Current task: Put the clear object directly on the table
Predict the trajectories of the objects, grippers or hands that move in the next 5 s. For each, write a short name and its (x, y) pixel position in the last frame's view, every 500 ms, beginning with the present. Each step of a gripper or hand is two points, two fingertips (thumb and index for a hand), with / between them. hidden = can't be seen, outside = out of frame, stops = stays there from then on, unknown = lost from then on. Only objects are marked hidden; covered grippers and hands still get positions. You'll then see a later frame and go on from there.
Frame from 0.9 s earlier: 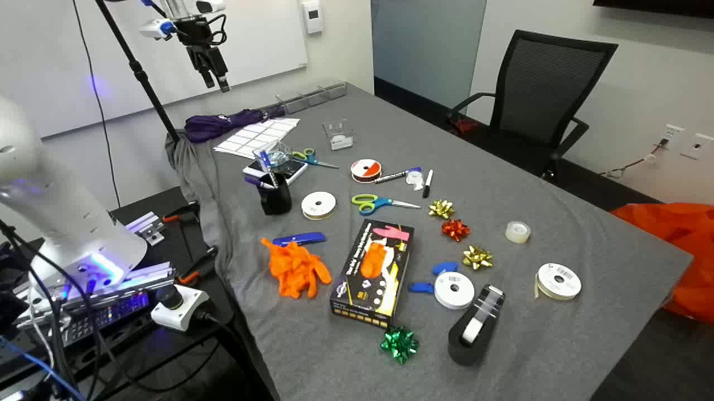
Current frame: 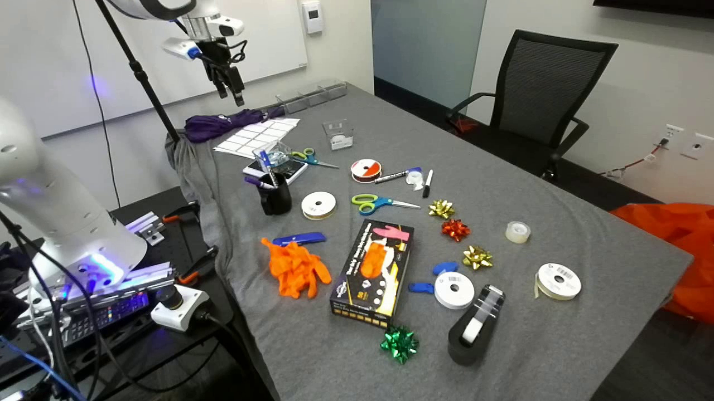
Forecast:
clear container with blue contents: (273, 157) (273, 157) (273, 157) (273, 157) (274, 156) (279, 142) (287, 125) (297, 113) (306, 100) (310, 125) (309, 138)
gripper: (241, 103)/(225, 96) (263, 129)/(247, 121) (270, 144)/(255, 134) (274, 149)/(264, 143) (272, 149)/(270, 148) (277, 137)/(276, 137) (284, 112)/(284, 111) (295, 89)/(295, 89) (308, 86)/(308, 85) (314, 112)/(314, 111) (312, 131)/(312, 130)

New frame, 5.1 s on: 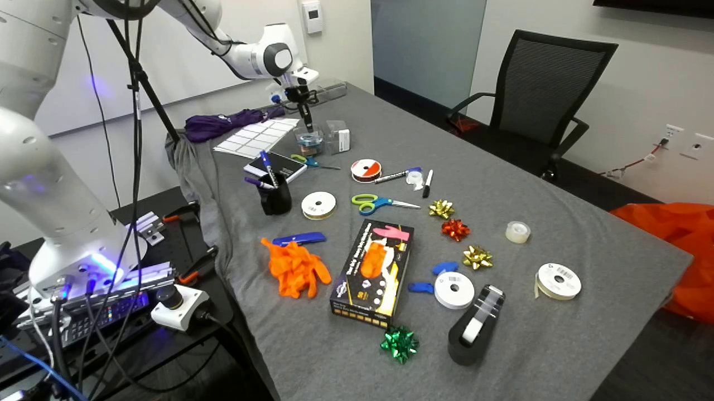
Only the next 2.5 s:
clear container with blue contents: (309, 139) (302, 138) (288, 125) (289, 129) (293, 136) (293, 136)
human hand: outside outside (659, 376)/(618, 378) (651, 385)/(609, 380) (655, 397)/(608, 380) outside
gripper: (311, 131)/(311, 130) (305, 129)/(305, 129) (293, 119)/(293, 118) (294, 120)/(294, 119) (298, 124)/(298, 119) unknown

